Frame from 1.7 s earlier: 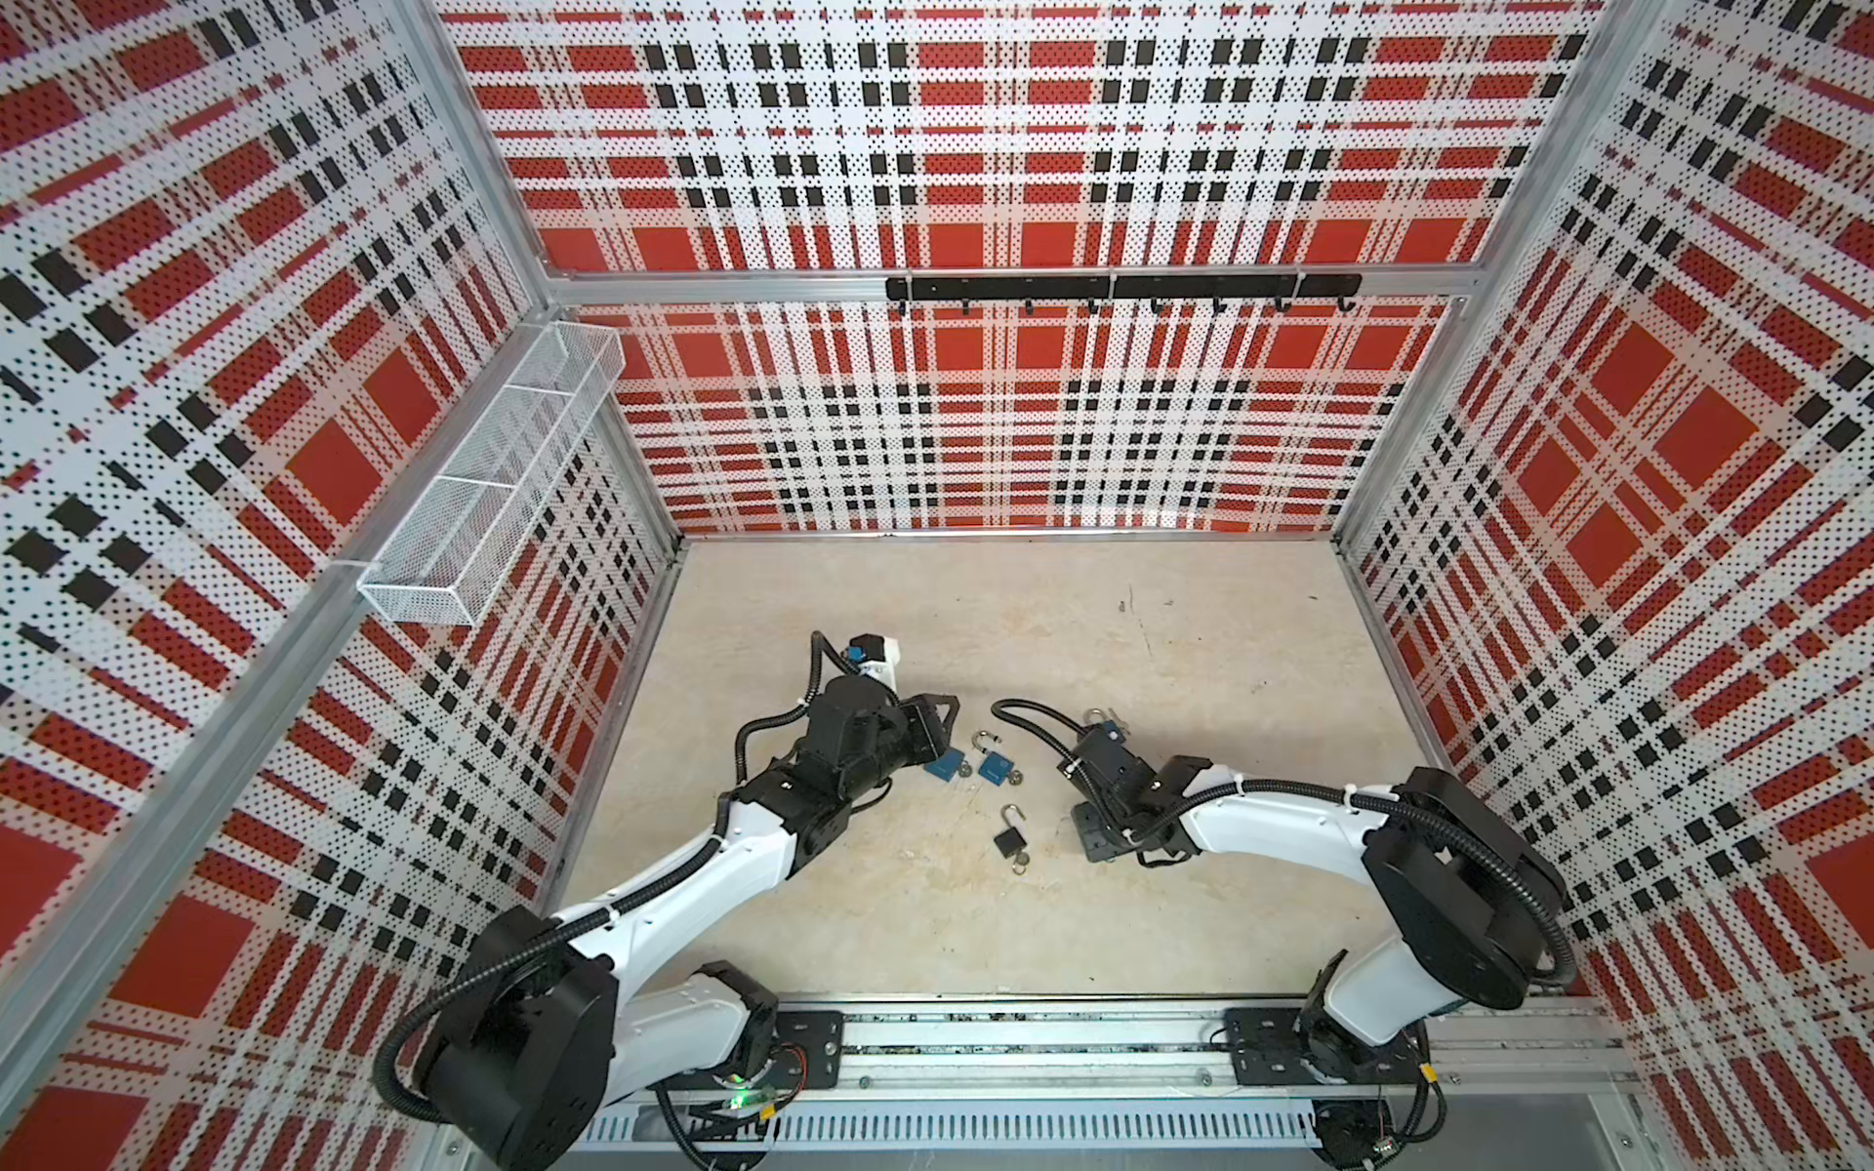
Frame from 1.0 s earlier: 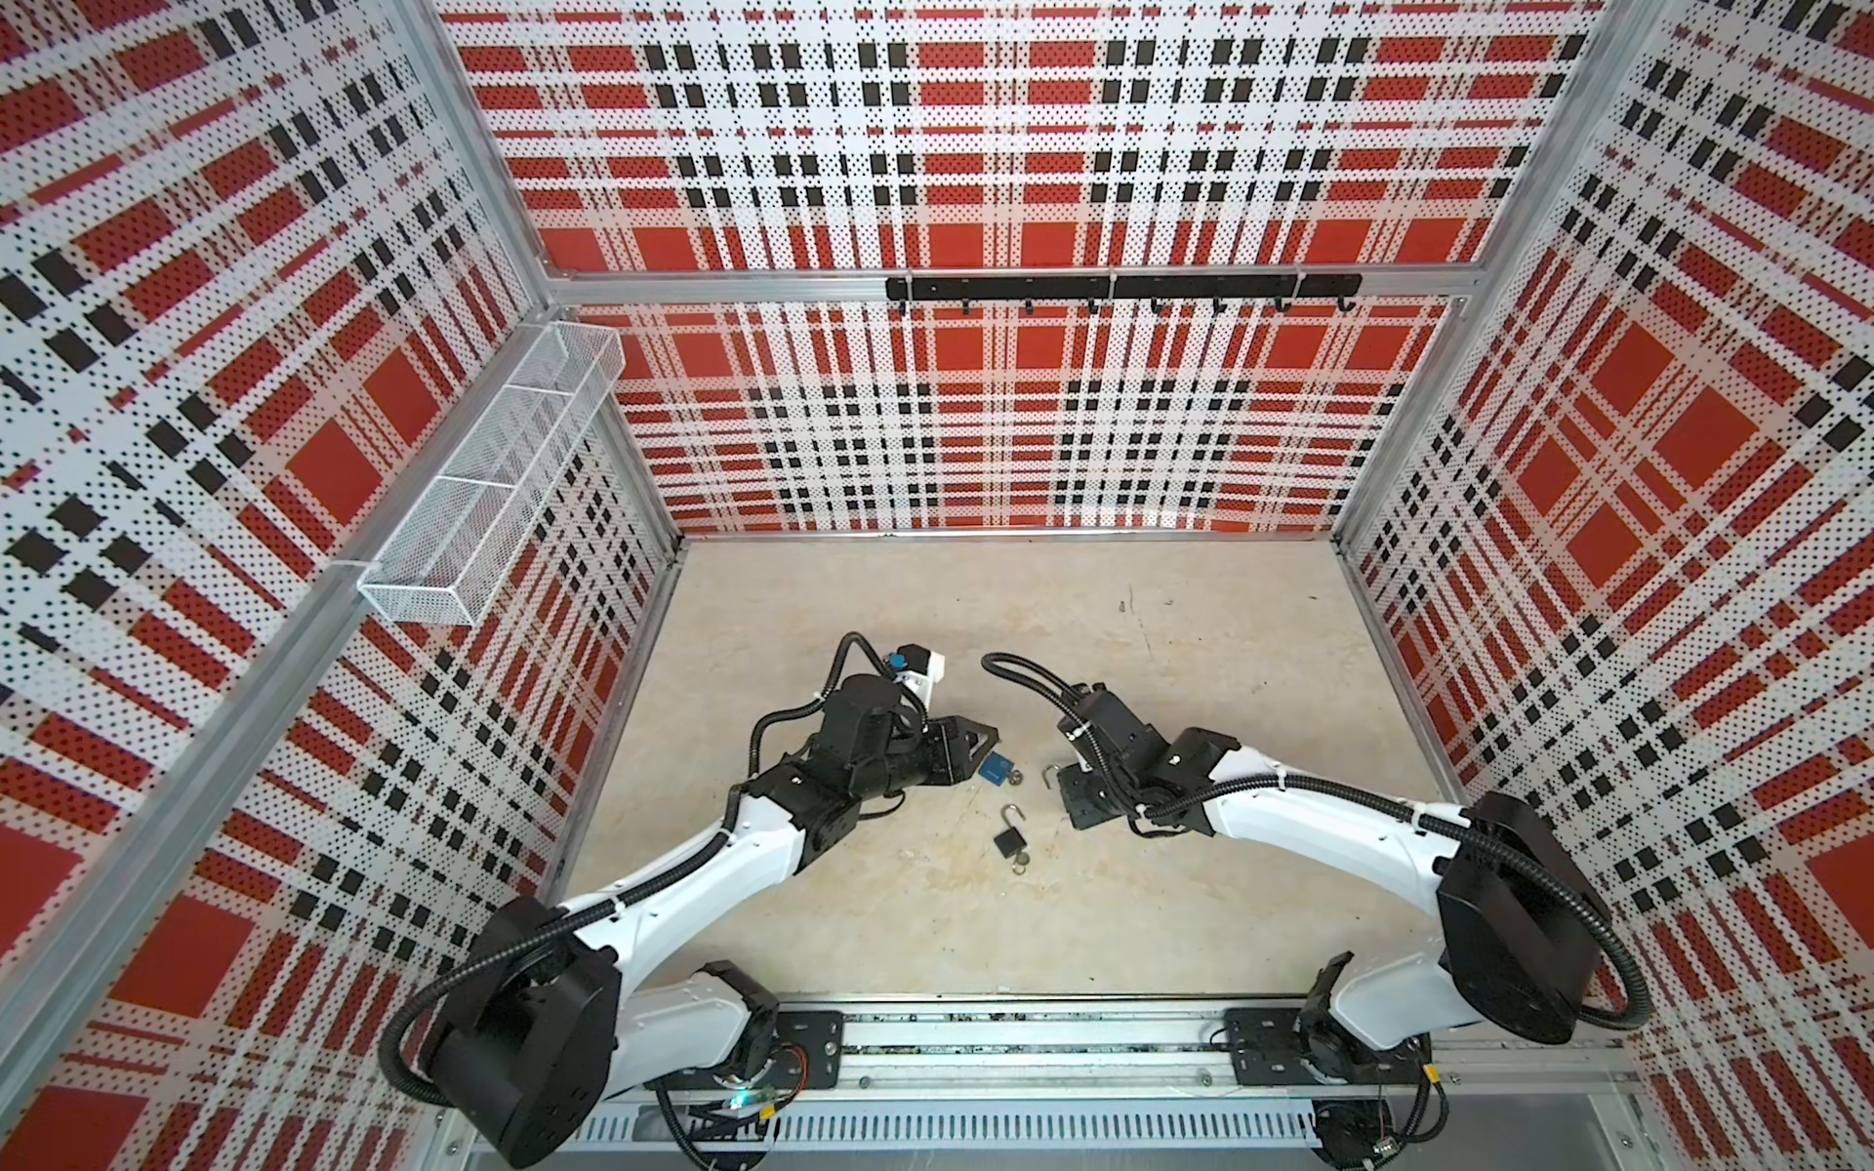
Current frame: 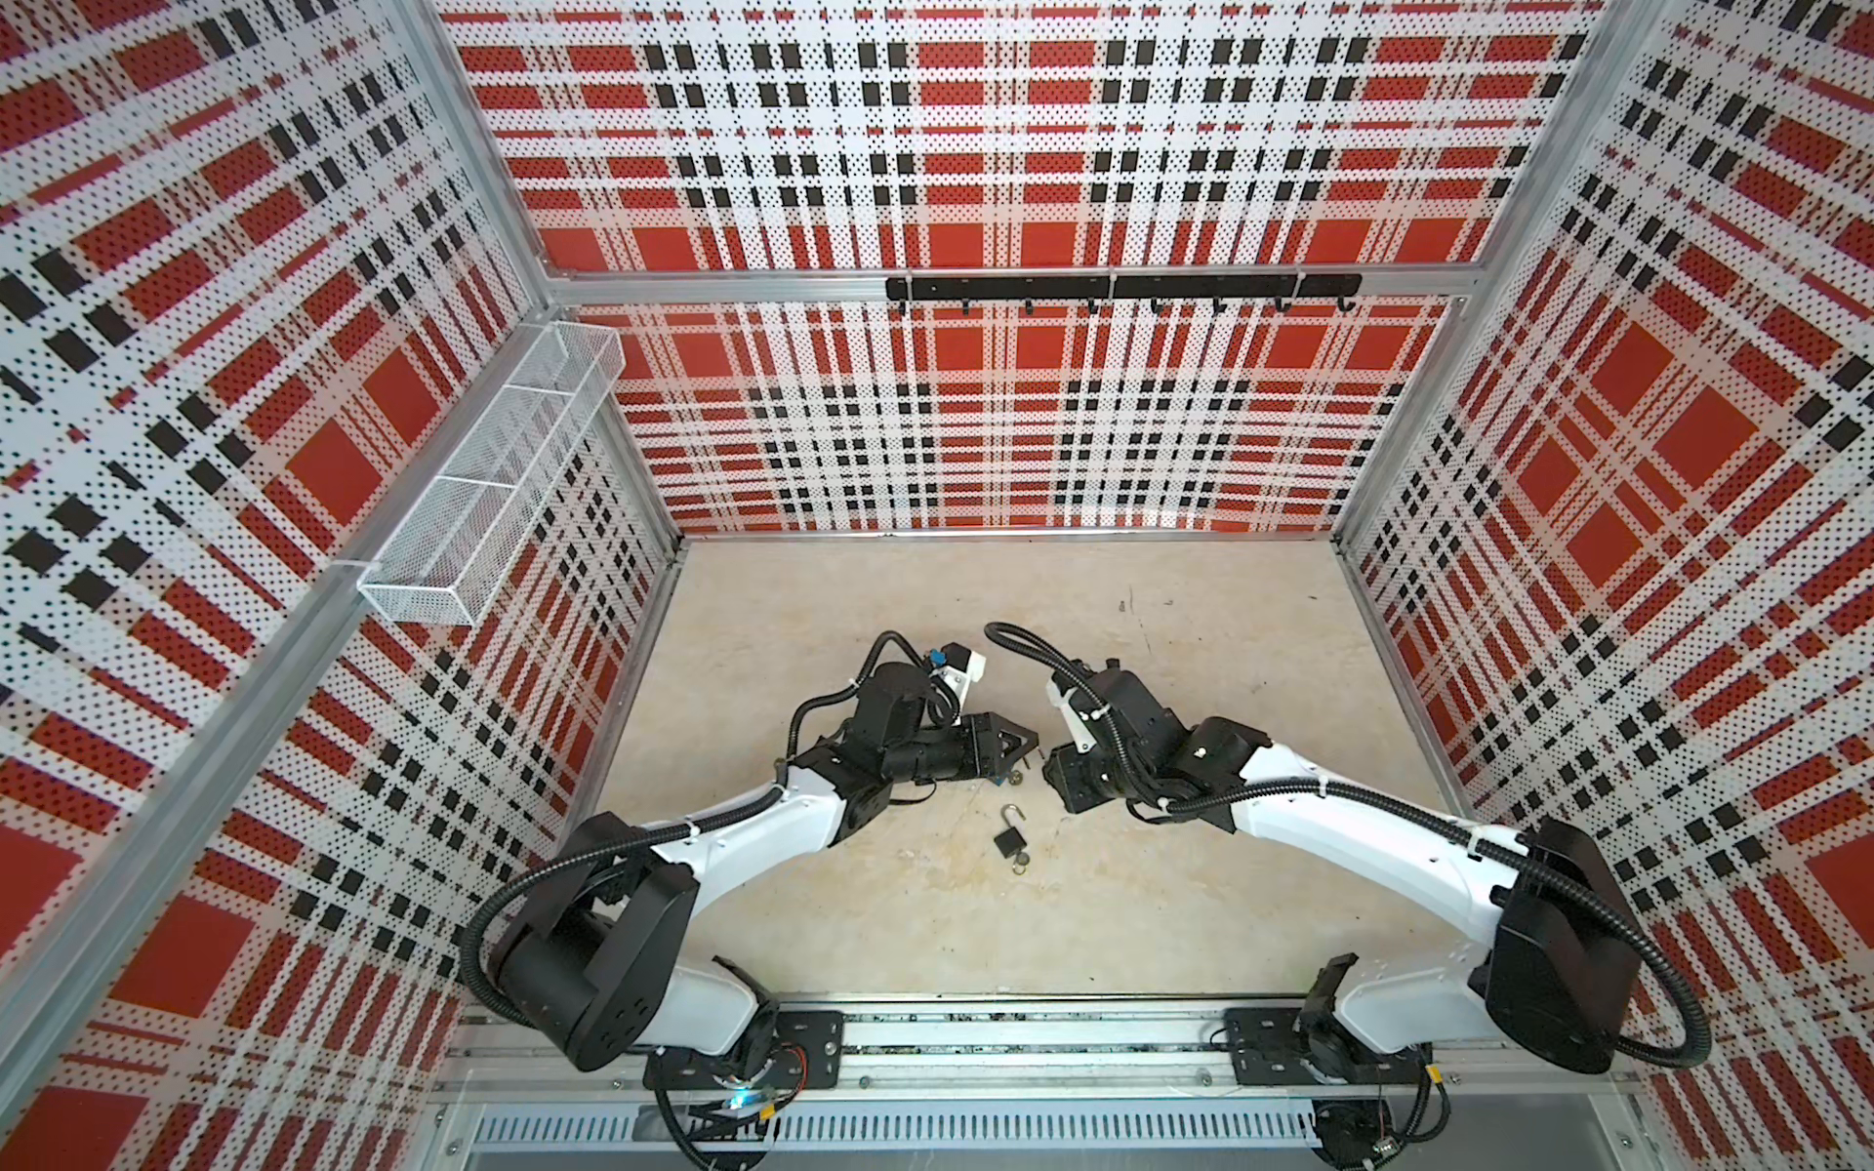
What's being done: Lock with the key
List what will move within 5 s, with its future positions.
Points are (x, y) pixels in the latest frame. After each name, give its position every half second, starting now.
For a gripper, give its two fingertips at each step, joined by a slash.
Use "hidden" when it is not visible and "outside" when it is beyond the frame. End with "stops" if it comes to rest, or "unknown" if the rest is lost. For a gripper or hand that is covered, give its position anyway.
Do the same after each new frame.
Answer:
dark grey padlock: (1051, 764) (1049, 762) (1048, 761) (1048, 751) (1046, 726) (1045, 709) stops
robot's left gripper: (1022, 743)/(1037, 740) (1029, 746)/(1041, 744) (1038, 744)/(1041, 744) (1035, 735)/(1036, 735) (1017, 690)/(1018, 690) (1025, 672)/(1026, 671) (1028, 666)/(1029, 666) (1031, 668)/(1032, 667) (1030, 667)/(1031, 667) (1029, 666)/(1030, 666) (1005, 660)/(1016, 654)
robot's right gripper: (1048, 772)/(1067, 765) (1047, 772)/(1067, 764) (1047, 770)/(1066, 762) (1033, 763)/(1066, 751) (1041, 731)/(1074, 716) (1041, 710)/(1062, 697) (1039, 708)/(1053, 698) (1040, 696)/(1047, 691) (1037, 699)/(1048, 691) (1036, 700)/(1041, 696) (1031, 706)/(1036, 702)

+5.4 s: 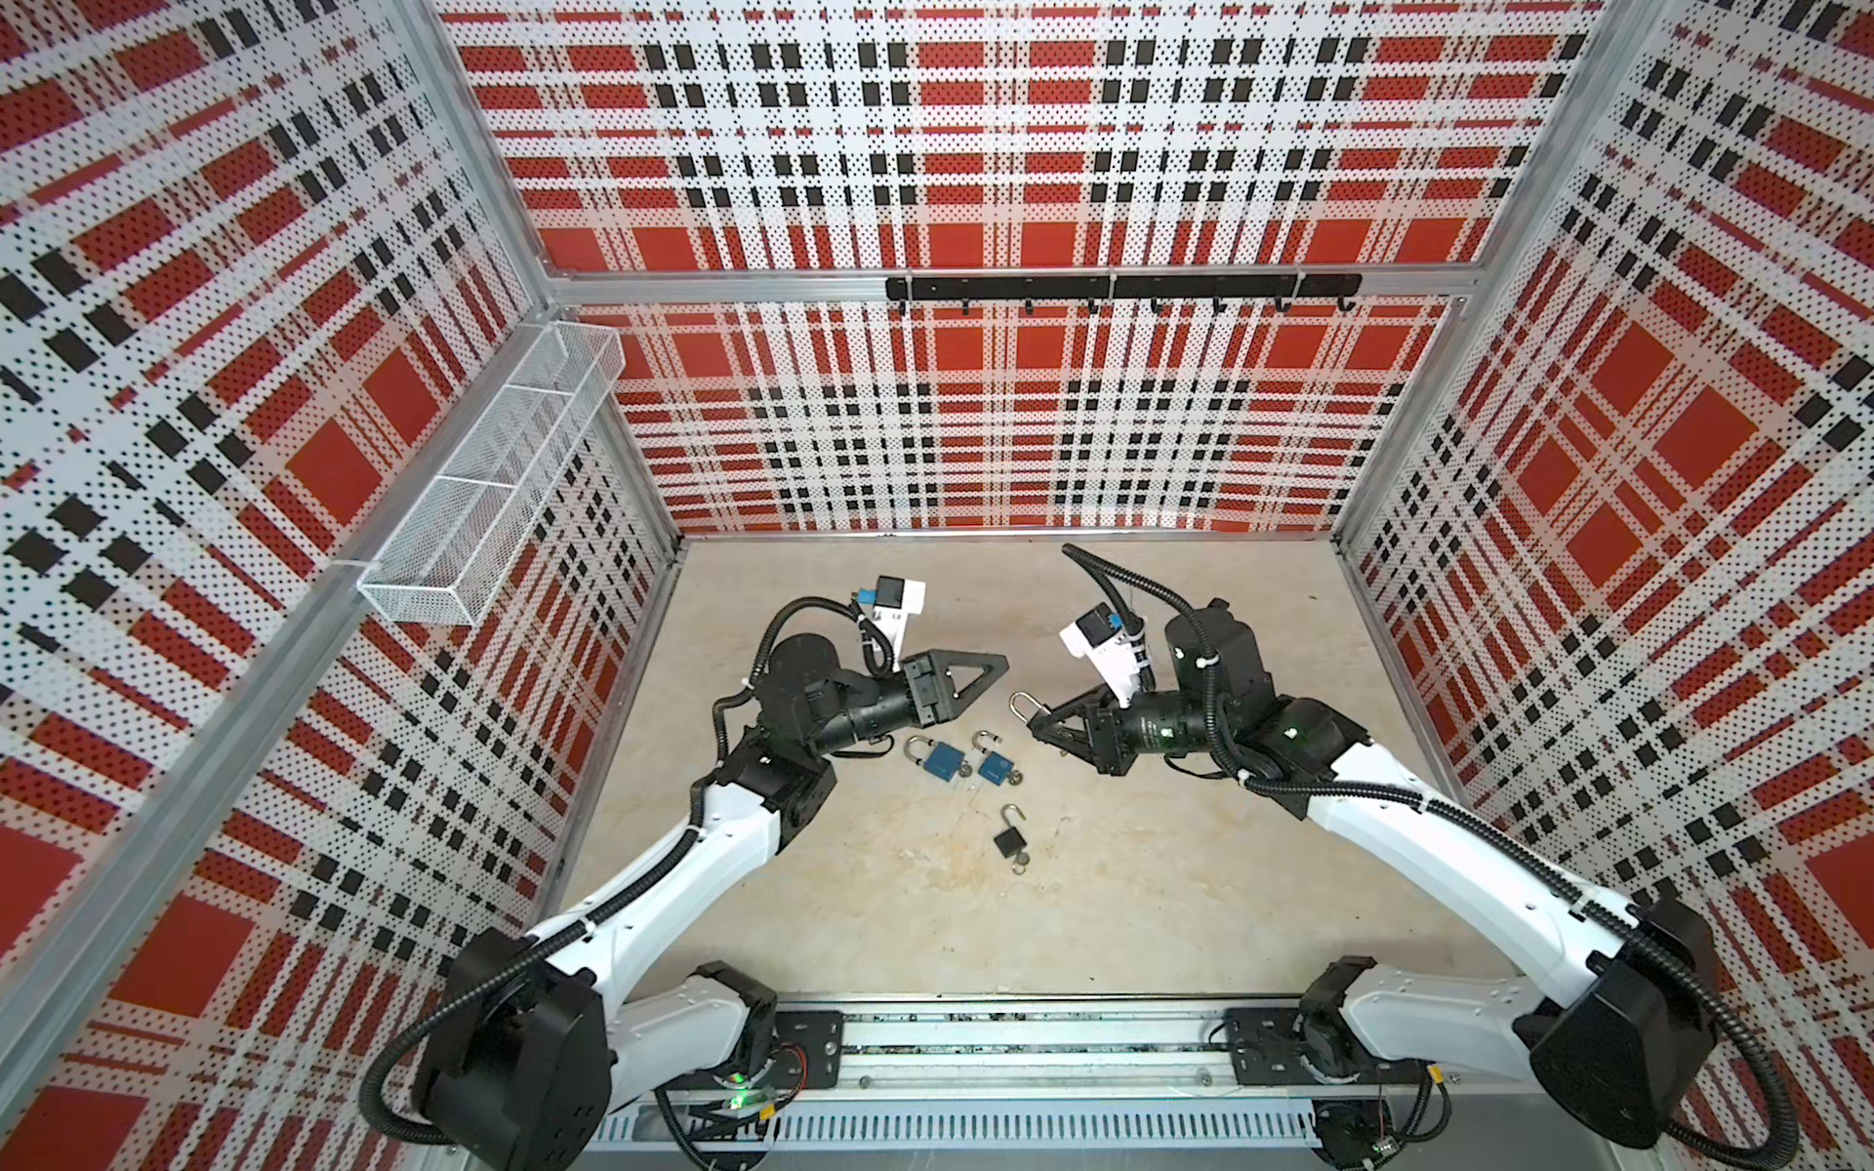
robot's left gripper: (995, 664)/(1003, 663) (1006, 685)/(1010, 686) (1015, 695)/(1018, 695) (1020, 700)/(1022, 700) (1021, 698)/(1022, 698) (1023, 697)/(1023, 698) (1029, 697)/(1030, 698) (1032, 702)/(1033, 702) (1038, 701)/(1039, 701) stops

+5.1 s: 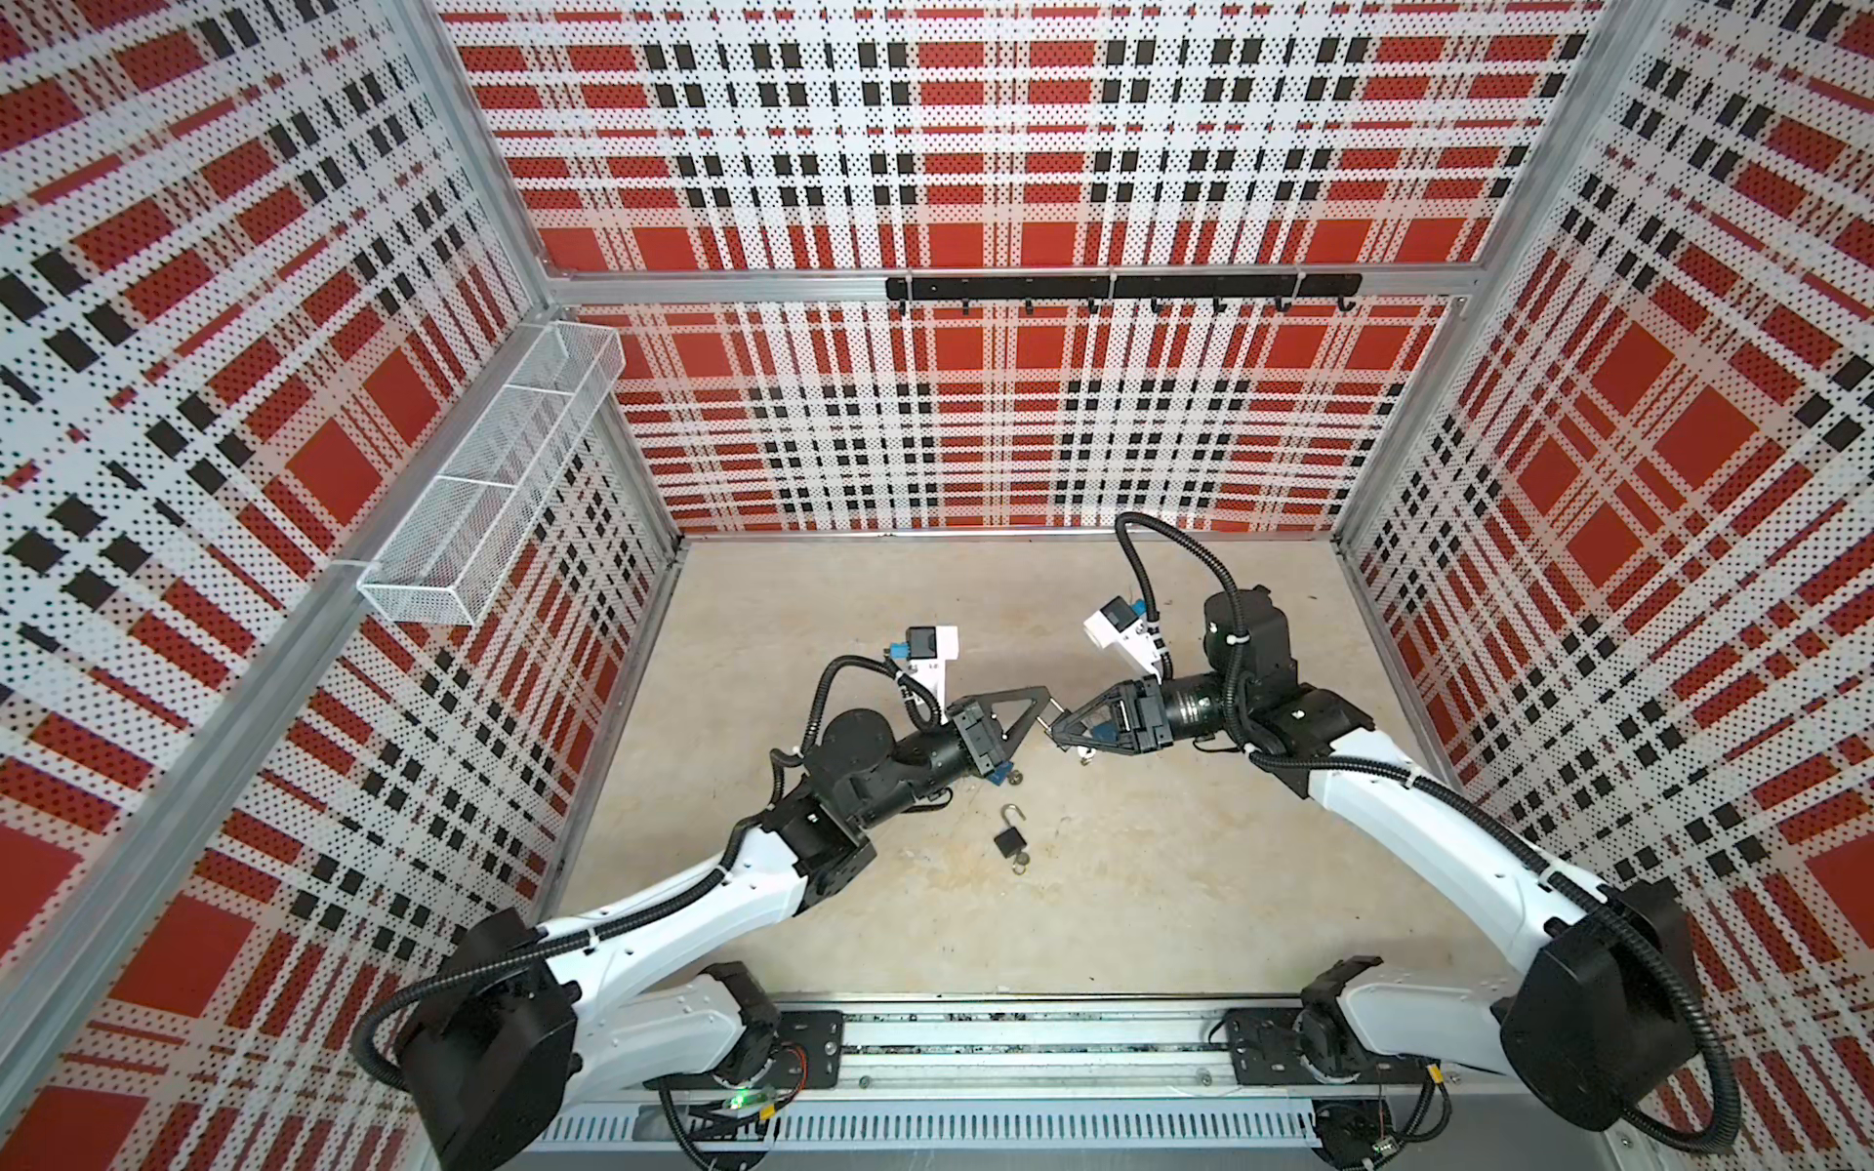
dark grey padlock: (1063, 723) (1066, 735) (1057, 744) (1051, 720) (1048, 686) (1033, 701) (1031, 706) (1030, 705) stops
small silver key: (1083, 755) (1086, 767) (1081, 776) (1072, 755) (1069, 725) (1059, 736) stops
robot's left gripper: (1052, 703)/(1053, 703) (1059, 713)/(1060, 712) (1050, 720)/(1051, 720) (1042, 729)/(1049, 730) (1008, 735)/(1016, 738) (1003, 698)/(1015, 699) (1011, 685)/(1022, 687) (1021, 686)/(1029, 687) (1027, 682)/(1029, 682) (1024, 670)/(1025, 670) (1018, 660)/(1019, 660)
robot's right gripper: (1051, 732)/(1051, 733) (1053, 744)/(1054, 744) (1050, 751)/(1051, 750) (1047, 730)/(1048, 730) (1046, 698)/(1047, 697) (1031, 715)/(1033, 714) (1027, 720)/(1028, 718) (1025, 720)/(1026, 719) (1024, 722)/(1025, 721) (1020, 716)/(1021, 712) (1019, 708)/(1019, 705)

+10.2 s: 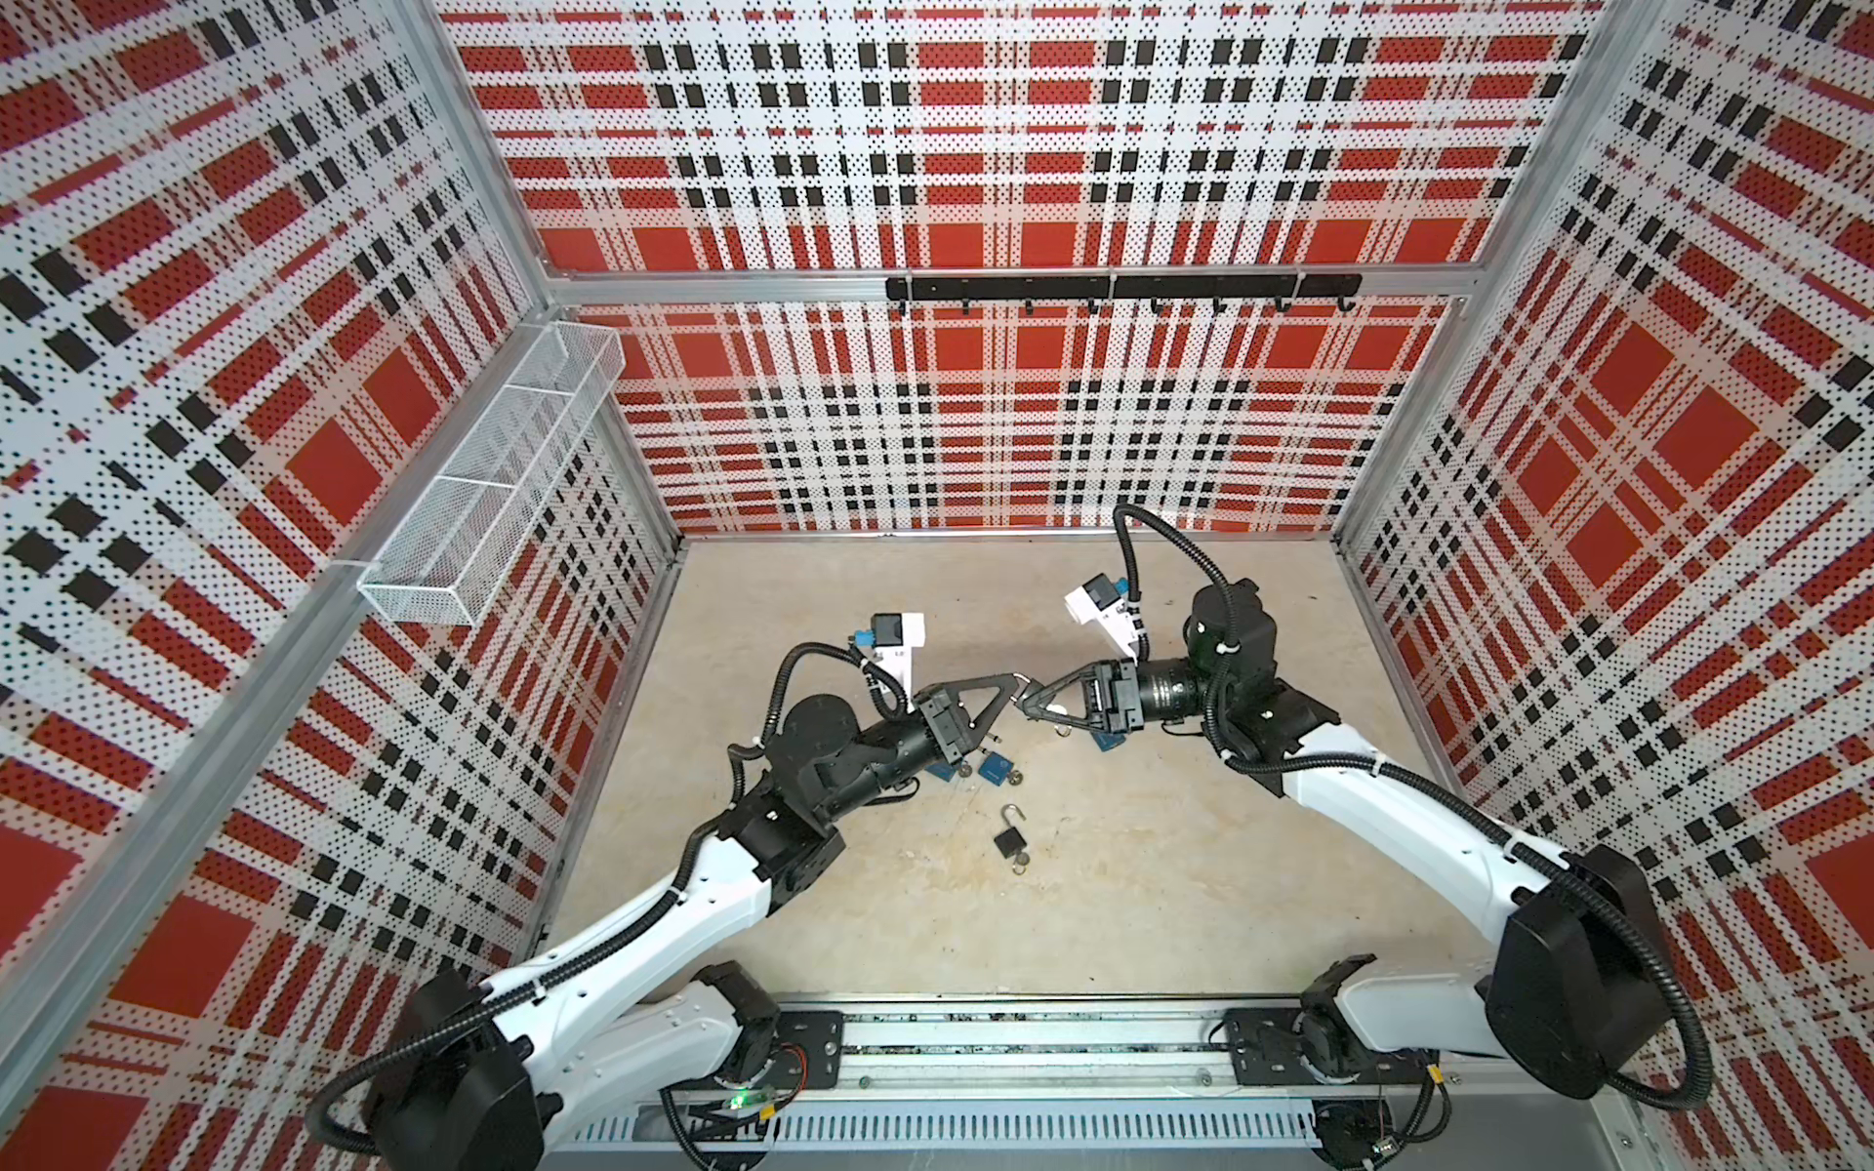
dark grey padlock: (1028, 694) (1028, 697) (1019, 708) (1019, 710) (1013, 704) (1003, 698) (998, 691) (994, 684) (983, 677) (956, 664) (980, 720)
small silver key: (1060, 732) (1060, 735) (1048, 744) (1048, 744) (1039, 734) (1024, 719) (1019, 713) (1015, 707) (1011, 702) (1015, 704) (1072, 733)
robot's left gripper: (1019, 689)/(1020, 689) (1017, 691)/(1018, 691) (1013, 699)/(1015, 699) (1014, 703)/(1016, 702) (1012, 699)/(1013, 699) (989, 684)/(990, 684) (979, 673)/(980, 672) (980, 672)/(981, 672) (971, 666)/(972, 666) (937, 643)/(938, 643) (971, 711)/(972, 711)
robot's right gripper: (1022, 706)/(1022, 706) (1023, 710)/(1023, 710) (1016, 722)/(1017, 721) (1013, 726)/(1014, 725) (1011, 721)/(1012, 719) (1020, 706)/(1021, 704) (1022, 706)/(1021, 705) (1019, 706)/(1019, 706) (1018, 699)/(1018, 699) (1020, 710)/(1020, 710) (1080, 731)/(1080, 731)

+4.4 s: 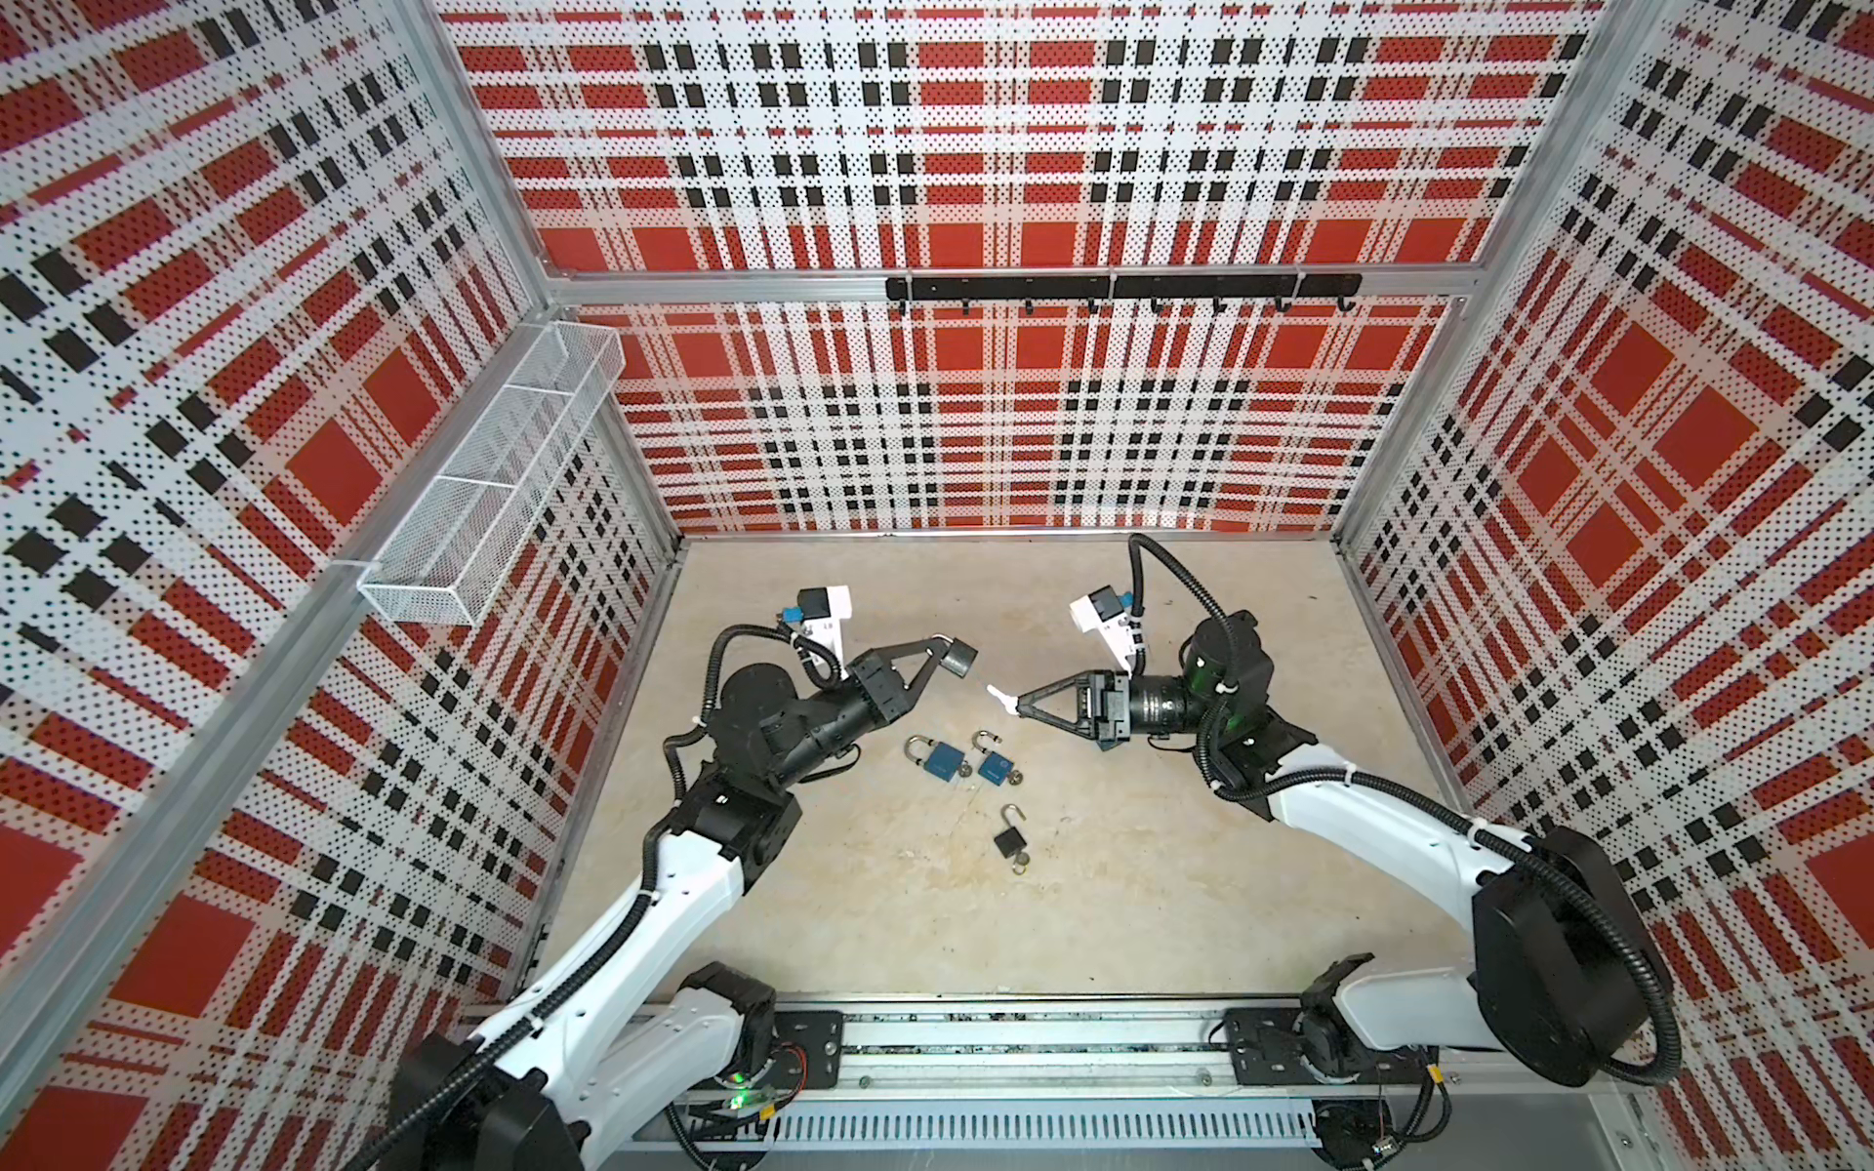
dark grey padlock: (955, 656) (963, 697) (1042, 796) (1108, 820) (1124, 824) (1121, 828) (1121, 826) (1121, 826) (1121, 826) (1121, 826) hidden
small silver key: (1004, 700) (1057, 723) (1129, 762) (1180, 765) (1180, 771) (1176, 781) (1157, 808) (1144, 812) (1139, 820) hidden hidden
robot's left gripper: (940, 645)/(941, 645) (954, 687)/(955, 686) (1044, 789)/(1046, 789) (1109, 811)/(1111, 811) (1123, 813)/(1125, 813) (1110, 809)/(1128, 806) (1080, 768)/(1100, 765) (1030, 732)/(1050, 728) (1006, 738)/(1027, 733) (947, 725)/(968, 719) (850, 751)/(873, 739)
robot's right gripper: (1019, 706)/(1019, 706) (1065, 726)/(1065, 726) (1143, 773)/(1143, 773) (1191, 775)/(1191, 775) (1191, 779)/(1191, 779) (1191, 793)/(1191, 793) (1163, 825)/(1163, 825) (1153, 817)/(1153, 817) (1142, 820)/(1147, 822) (1121, 802)/(1134, 804) (1018, 837)/(1043, 827)

